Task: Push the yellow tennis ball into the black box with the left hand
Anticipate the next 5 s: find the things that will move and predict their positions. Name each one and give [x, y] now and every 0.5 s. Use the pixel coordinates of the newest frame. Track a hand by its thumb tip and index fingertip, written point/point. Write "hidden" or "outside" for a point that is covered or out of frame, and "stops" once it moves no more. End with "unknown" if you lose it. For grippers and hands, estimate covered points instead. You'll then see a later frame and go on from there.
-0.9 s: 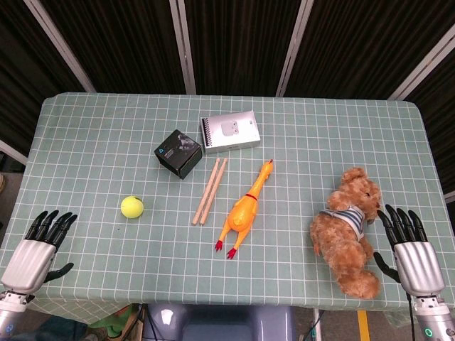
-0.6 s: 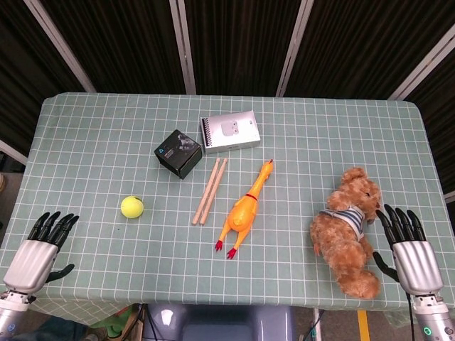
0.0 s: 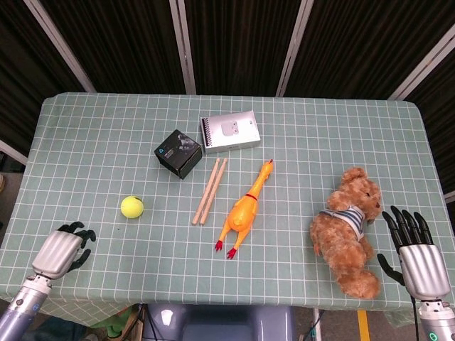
yellow tennis ball: [132, 207] [132, 207] [132, 207] [132, 207] [136, 202] [138, 194] [141, 185] [142, 183] [145, 181] [149, 178] [151, 176]
left robot hand: [90, 250]/[94, 239] [100, 244]/[108, 230] [110, 239]/[117, 227] [116, 234]/[122, 222] [121, 230]/[128, 216] [123, 223]/[131, 209] [127, 214]/[134, 200] [127, 210]/[134, 197] [128, 207]/[135, 193] [133, 203]/[140, 189] [133, 199]/[140, 185]
right robot hand: [379, 255]/[383, 212] [379, 254]/[383, 211] [380, 253]/[385, 210] [381, 252]/[387, 209] [382, 252]/[388, 209] [383, 252]/[389, 210] [384, 251]/[390, 208] stops

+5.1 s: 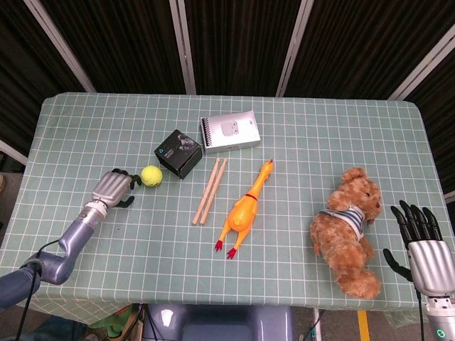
yellow tennis ball: [151, 175] [160, 174] [167, 172] [171, 172] [174, 173] [175, 174] [176, 173] [181, 164] hidden hidden hidden
left robot hand: [133, 198]/[139, 184] [141, 195]/[149, 179] [146, 193]/[155, 174] [150, 195]/[160, 173] [153, 196]/[163, 175] [155, 195]/[164, 180] [158, 195]/[166, 183] [161, 195]/[167, 178] [160, 193]/[169, 168] [155, 199]/[167, 169] [118, 225]/[127, 182]

